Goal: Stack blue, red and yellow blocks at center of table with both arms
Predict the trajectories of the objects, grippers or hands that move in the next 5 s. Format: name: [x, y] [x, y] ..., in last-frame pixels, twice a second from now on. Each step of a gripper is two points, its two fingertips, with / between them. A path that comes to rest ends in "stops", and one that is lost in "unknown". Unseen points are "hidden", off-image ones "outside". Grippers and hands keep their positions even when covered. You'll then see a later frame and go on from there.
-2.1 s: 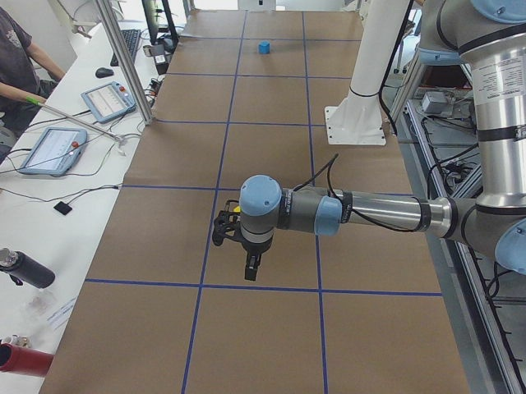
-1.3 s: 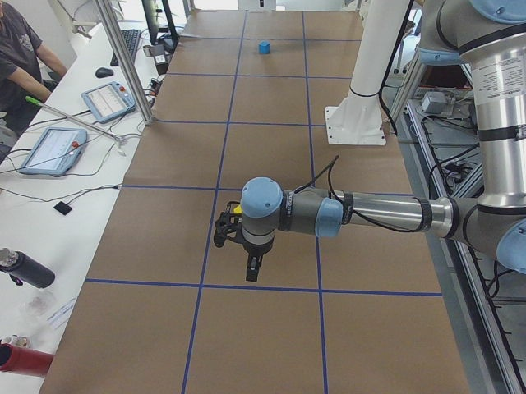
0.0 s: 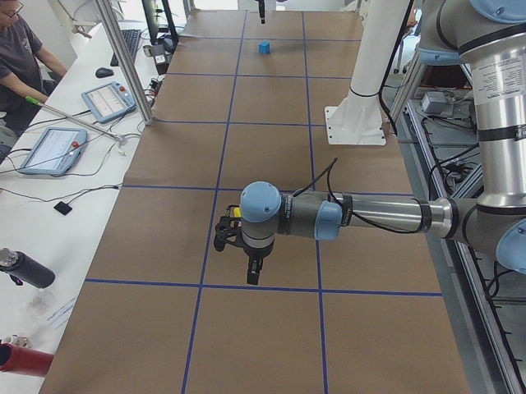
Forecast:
blue block: [264, 48] [264, 48] [264, 48] [264, 48] [259, 61] [253, 78] [247, 95] [246, 108] [246, 115] [246, 118] [246, 119]
robot's right gripper: [264, 26]/[264, 20] [259, 43]/[262, 37] [260, 50]/[264, 44] [262, 53]/[266, 47] [259, 53]/[262, 49] [247, 63]/[250, 58] [244, 98]/[247, 92] [244, 116]/[246, 109] [244, 120]/[246, 113] [245, 124]/[246, 117] [244, 124]/[246, 118]

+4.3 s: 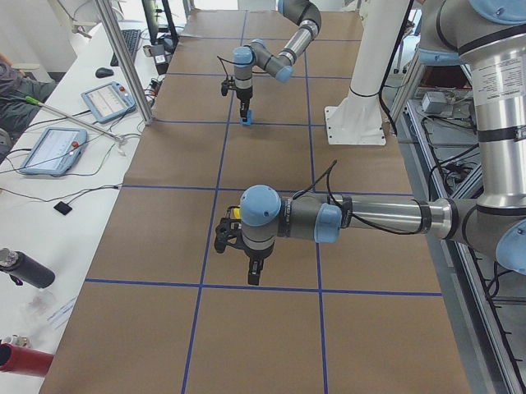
robot's left gripper: [255, 279]/[260, 250] [255, 279]/[260, 250] [255, 278]/[260, 249] [253, 272]/[258, 243] [251, 242]/[255, 220] [258, 226]/[268, 207] [266, 216]/[276, 199] [265, 219]/[276, 202] [266, 220]/[276, 204] [267, 221]/[276, 206] [272, 213]/[277, 203]
robot's right gripper: [244, 123]/[246, 116] [245, 124]/[246, 117] [244, 126]/[246, 116] [241, 120]/[243, 109] [246, 89]/[249, 81] [251, 75]/[254, 67] [254, 73]/[256, 64] stops

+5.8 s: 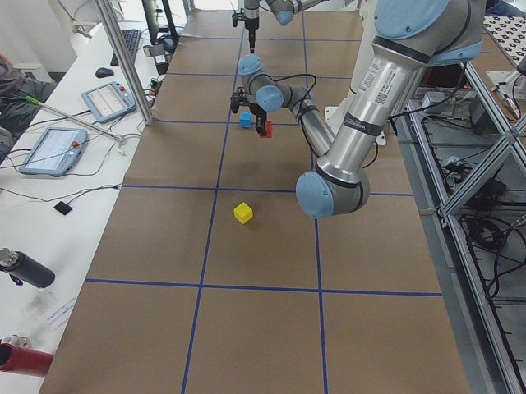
red block: [265, 129] [254, 114] [247, 106] [246, 108] stops
robot's left gripper: [263, 134]/[265, 125] [251, 112]/[252, 105] [245, 112]/[246, 105] [245, 114]/[246, 107] stops
robot's right gripper: [252, 54]/[252, 46] [255, 39]/[254, 31] stops

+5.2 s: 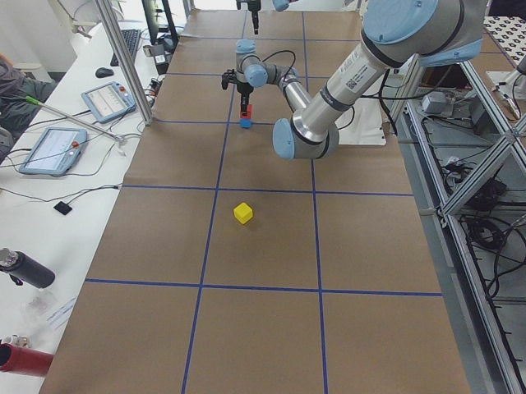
robot's left gripper: [244, 117]/[246, 110] [245, 117]/[247, 110] [246, 117]/[247, 110] [246, 117]/[247, 110] [245, 117]/[247, 110] [245, 118]/[247, 109] [244, 115]/[247, 103] [248, 117]/[251, 104] [249, 152]/[255, 139] [238, 198]/[251, 182] [238, 208]/[252, 194]

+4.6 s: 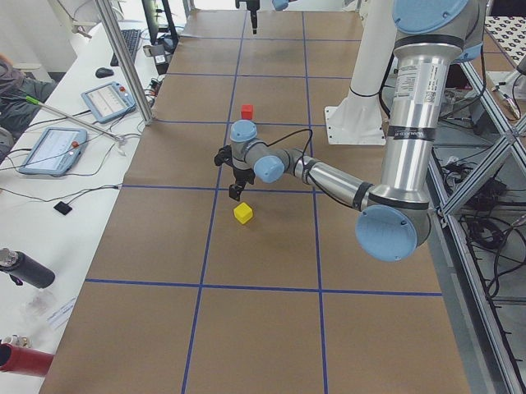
yellow block: [242, 213] [242, 213] [242, 213] [242, 213] [241, 200] [237, 150] [245, 112] [247, 104] stops
robot's left gripper: [238, 200]/[251, 185] [238, 209]/[252, 194] [237, 213]/[252, 199] [235, 217]/[250, 203] [237, 213]/[245, 205] [232, 157]/[237, 149] [242, 115]/[245, 107] [244, 105]/[245, 97] stops

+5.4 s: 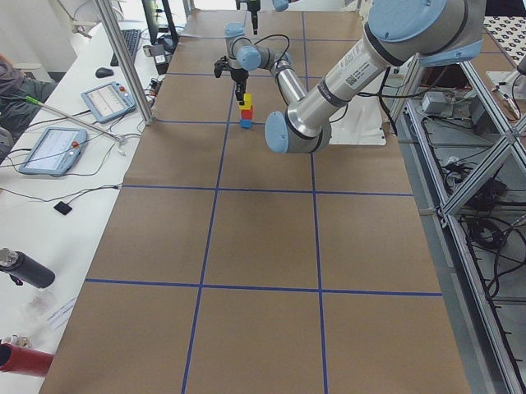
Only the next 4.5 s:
robot's left gripper: [242, 106]/[244, 99] [242, 106]/[244, 99] [242, 106]/[243, 99] [242, 107]/[243, 100] [243, 107]/[244, 99] [243, 105]/[245, 93] [249, 122]/[254, 108] [239, 179]/[250, 163] [224, 240]/[237, 218] [219, 258]/[230, 232]
robot's right gripper: [256, 37]/[255, 30] [256, 37]/[255, 30] [256, 37]/[255, 30] [256, 37]/[255, 30] [255, 37]/[254, 30] [255, 38]/[254, 30] [255, 38]/[254, 30] [253, 35]/[252, 27] [247, 24]/[246, 17] [245, 21]/[244, 15]

